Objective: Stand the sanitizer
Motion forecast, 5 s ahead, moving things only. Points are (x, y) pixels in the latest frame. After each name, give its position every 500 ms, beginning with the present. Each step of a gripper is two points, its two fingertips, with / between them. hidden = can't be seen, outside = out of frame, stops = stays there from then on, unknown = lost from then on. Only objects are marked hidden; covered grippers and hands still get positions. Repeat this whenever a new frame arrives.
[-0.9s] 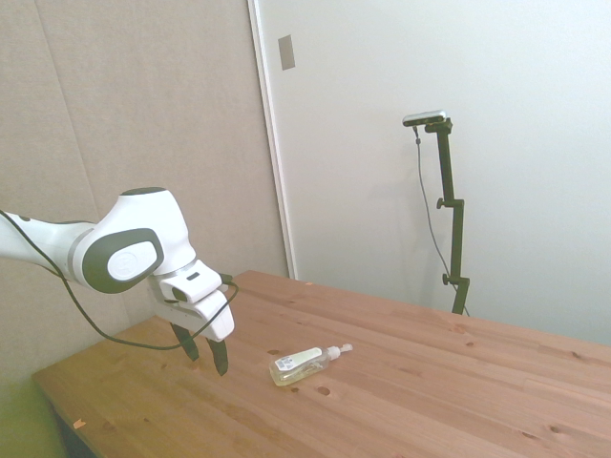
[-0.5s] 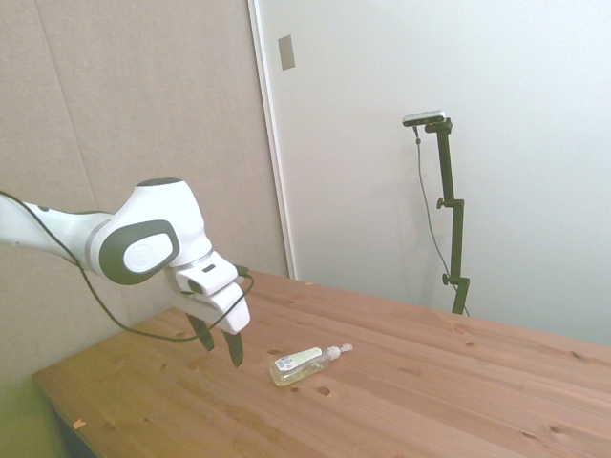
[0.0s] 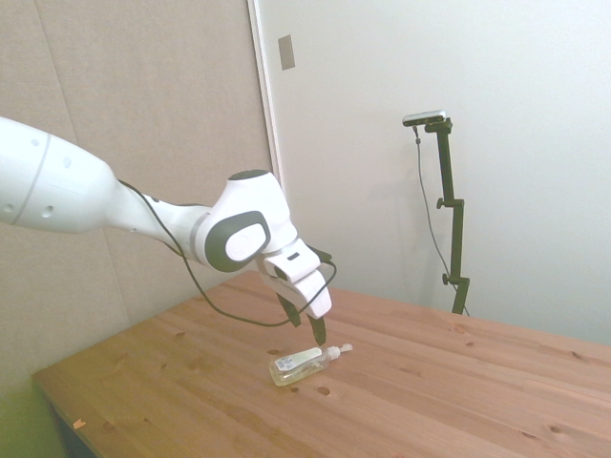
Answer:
clear sanitizer pump bottle: (305, 365) (305, 365) (305, 365) (305, 365) (306, 366) (311, 362) (325, 342) (337, 329) (349, 322) (358, 317) (358, 321)
gripper: (318, 339)/(297, 322) (346, 346)/(327, 329) (354, 355)/(335, 338) (356, 359)/(337, 342) (353, 360)/(342, 349) (351, 356)/(349, 352) (356, 324)/(355, 323) (355, 277)/(354, 277) (356, 264)/(356, 264) (357, 280)/(357, 280) (358, 285)/(358, 285)

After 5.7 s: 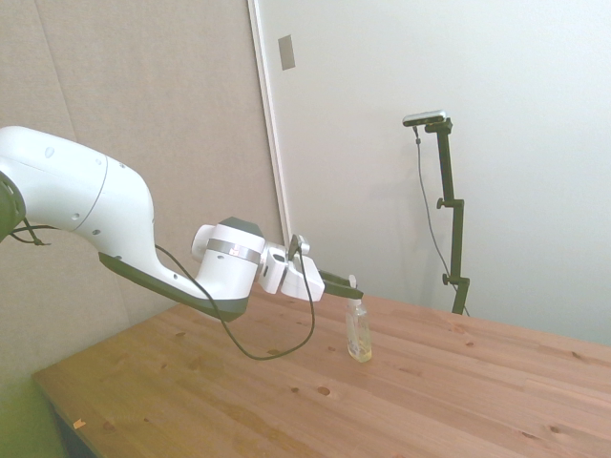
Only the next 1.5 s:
gripper: (357, 293)/(352, 286) (336, 302)/(325, 289) (288, 334)/(271, 323) (274, 331)/(247, 321)

